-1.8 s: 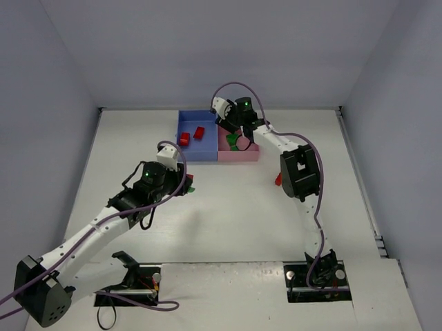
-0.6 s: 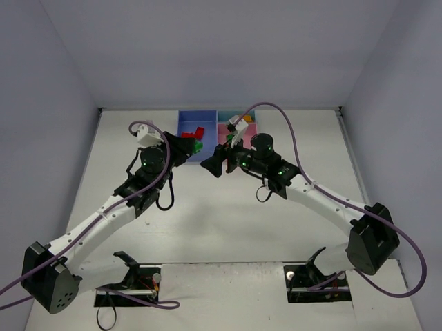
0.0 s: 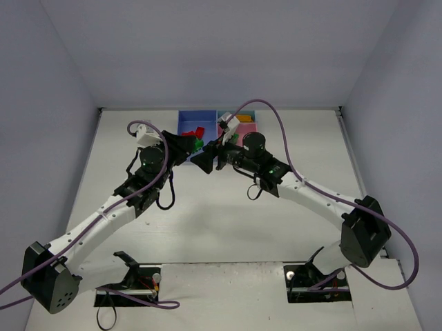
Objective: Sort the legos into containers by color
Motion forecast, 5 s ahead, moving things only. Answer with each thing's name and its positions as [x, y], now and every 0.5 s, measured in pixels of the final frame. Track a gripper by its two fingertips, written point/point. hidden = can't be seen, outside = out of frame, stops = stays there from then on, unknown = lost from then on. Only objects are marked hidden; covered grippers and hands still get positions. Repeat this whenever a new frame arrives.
green sloped lego brick: [198, 145] [199, 144] [205, 160] hidden hidden hidden [251, 147] hidden hidden hidden hidden
small red lego brick: [188, 134] [188, 134] [188, 133] [187, 142] [191, 153] [199, 158] [204, 159] stops
robot's left gripper: [190, 140]/[193, 137] [191, 140]/[194, 137] [190, 140]/[193, 137] [187, 142]/[192, 140] [189, 153]/[194, 154] [198, 159]/[202, 163] [202, 159]/[205, 164] [202, 159]/[206, 164] [203, 160]/[206, 164] [199, 156]/[208, 169] [202, 161]/[204, 165]
robot's right gripper: [191, 158]/[201, 150] [191, 150]/[198, 144] [194, 155]/[199, 151] [227, 157]/[232, 155] [240, 141]/[246, 140] [233, 136]/[247, 134] [207, 150]/[216, 143] [201, 163]/[209, 157] [202, 163]/[204, 161] stops

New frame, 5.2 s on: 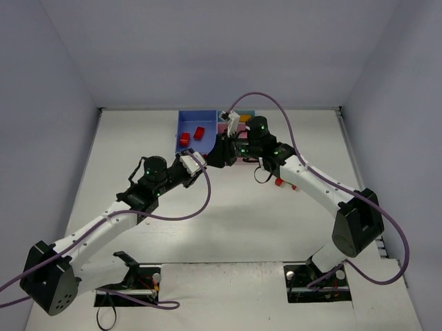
small red lego brick: [205, 158] [209, 153] hidden [200, 149] hidden hidden [200, 149] stops
small green lego brick: hidden [192, 176] [181, 181] hidden hidden hidden [223, 150] stops
red rounded lego brick: [280, 177] [280, 177] [280, 177] [280, 177] [280, 177] [280, 177] [280, 177] [280, 177] [280, 177] [275, 178] [255, 176]
long flat red lego brick: [297, 181] [297, 181] hidden hidden [297, 181] [297, 181] [297, 181] [297, 181] [296, 182] [291, 185] [270, 185]
robot's left gripper: [202, 161]/[205, 165] [192, 179]/[196, 183] [181, 178]/[185, 181] [186, 171]/[191, 173] [223, 134]/[227, 136] [231, 138]/[240, 142] [216, 131]/[229, 137] [192, 155]/[207, 160] [186, 160]/[201, 166] [184, 166]/[199, 171] [185, 166]/[199, 171]
robot's right gripper: [202, 163]/[205, 161] [210, 150]/[213, 148] [200, 140]/[203, 138] [202, 137]/[214, 131] [287, 139]/[304, 144] [294, 160]/[313, 167] [281, 157]/[300, 157] [289, 166]/[302, 158] [284, 181]/[294, 172] [279, 185]/[286, 179] [261, 180]/[265, 177]

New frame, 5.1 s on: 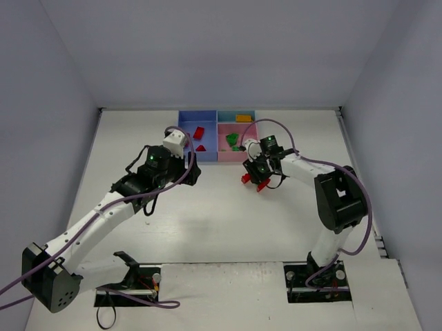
red rounded lego brick: [249, 176] [232, 175] [218, 173] [217, 172] [216, 169] [211, 160] hidden [207, 139] stops
small yellow lego brick: hidden hidden hidden hidden hidden hidden [235, 176] [237, 153] [229, 142] [228, 139] [227, 139]
long flat red lego brick: [263, 185] [246, 184] [231, 183] [231, 183] [235, 189] [241, 198] [241, 188] [239, 167] [229, 157] [227, 154] [225, 151]
robot's left gripper: [184, 166]/[199, 170] [192, 170]/[205, 170] [203, 170]/[214, 170] [210, 175]/[218, 175] [217, 174]/[220, 174] [205, 151]/[208, 151] [194, 141]/[206, 141] [190, 140]/[205, 144] [215, 154]/[228, 161] [214, 152]/[228, 157] [219, 152]/[231, 155]
robot's right gripper: [252, 181]/[255, 178] [219, 176]/[223, 171] [219, 177]/[222, 171] [219, 177]/[222, 171] [222, 177]/[225, 172] [235, 192]/[238, 187] [234, 178]/[238, 174] [233, 154]/[238, 152] [226, 145]/[231, 143] [224, 142]/[229, 141] [222, 142]/[228, 141]

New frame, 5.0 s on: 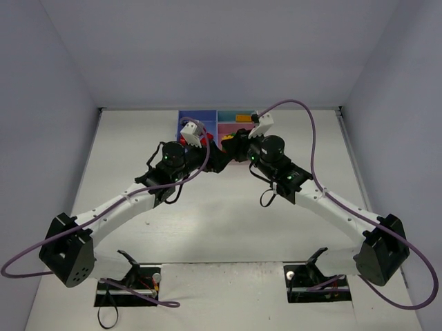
small yellow lego brick: [227, 139] [230, 137] [228, 142] [249, 135] [251, 156] [235, 173] hidden [215, 202] hidden hidden hidden
long flat red lego brick: [225, 151] [227, 150] [227, 163] [218, 173] hidden [199, 148] stops
robot's left gripper: [219, 152]/[231, 155] [230, 151]/[234, 152] [226, 161]/[230, 162] [211, 168]/[215, 168] [201, 135]/[207, 135] [189, 138]/[205, 137] [171, 171]/[188, 170] [170, 182]/[187, 181] [174, 182]/[190, 181] [176, 183]/[192, 181] [177, 185]/[193, 182]
robot's right gripper: [222, 142]/[228, 141] [225, 139]/[231, 139] [223, 148]/[228, 147] [247, 134]/[253, 134] [251, 160]/[257, 158] [237, 175]/[241, 171] [215, 202]/[218, 198] [210, 209]/[219, 195] [218, 210]/[223, 203] stops

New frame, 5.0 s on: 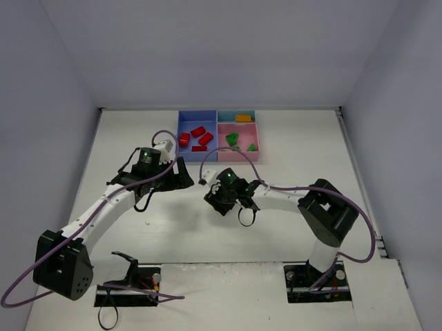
small yellow lego brick: hidden [215, 200] [212, 186] [213, 185] [212, 183] [208, 178] [193, 170] [197, 159] [216, 122] [229, 112] hidden
green square lego brick: hidden hidden [217, 189] [218, 188] [225, 184] [238, 178] hidden hidden [224, 148] stops
robot's left gripper: [177, 185]/[193, 183] [184, 183]/[199, 181] [201, 184]/[212, 183] [211, 182]/[215, 182] [215, 182]/[217, 182] [208, 175]/[211, 176] [189, 166]/[192, 167] [192, 163]/[196, 163] [214, 116]/[218, 116] [227, 107]/[231, 108] [224, 108]/[233, 109]
robot's right gripper: [216, 209]/[221, 200] [220, 206]/[223, 201] [214, 194]/[217, 188] [214, 193]/[217, 187] [220, 194]/[223, 188] [236, 184]/[240, 180] [230, 135]/[235, 133] [226, 145]/[241, 141] [254, 143]/[273, 141] [253, 166]/[271, 164] [253, 169]/[271, 166]

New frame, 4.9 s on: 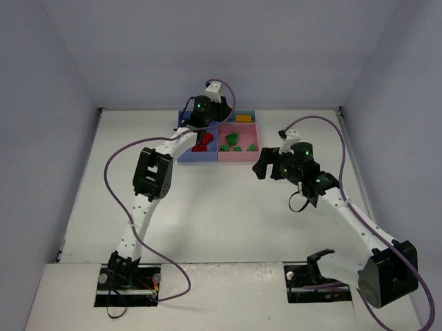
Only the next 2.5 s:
robot's left gripper: [227, 108]/[231, 109] [220, 109]/[233, 112] [160, 107]/[181, 107] [108, 169]/[135, 163] [110, 187]/[136, 181] [112, 187]/[138, 181]
robot's right gripper: [253, 168]/[271, 166] [253, 168]/[271, 166] [264, 152]/[287, 149] [295, 145]/[323, 147] [302, 147]/[331, 153] [301, 147]/[330, 153]

